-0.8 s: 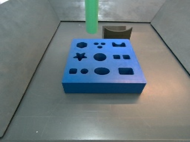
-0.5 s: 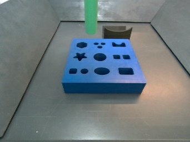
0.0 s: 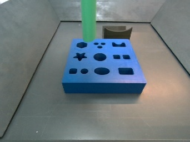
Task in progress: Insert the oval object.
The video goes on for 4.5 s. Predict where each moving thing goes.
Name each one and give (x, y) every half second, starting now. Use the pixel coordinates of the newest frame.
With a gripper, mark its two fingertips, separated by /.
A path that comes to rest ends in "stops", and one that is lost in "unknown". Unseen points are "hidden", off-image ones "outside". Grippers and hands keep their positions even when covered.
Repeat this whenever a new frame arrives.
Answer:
green oval peg: (88, 15) (99, 25) (100, 26) (101, 27) (102, 28) (103, 35) (103, 41) (103, 48) (102, 56) (101, 60)
robot gripper: outside (108, 4)/(91, 1) (107, 8)/(95, 3) (107, 11)/(98, 5) (106, 15)/(101, 7) (106, 25)/(101, 16) (106, 34)/(102, 25) (106, 43)/(102, 34) (105, 52)/(101, 43) (104, 57)/(101, 49)

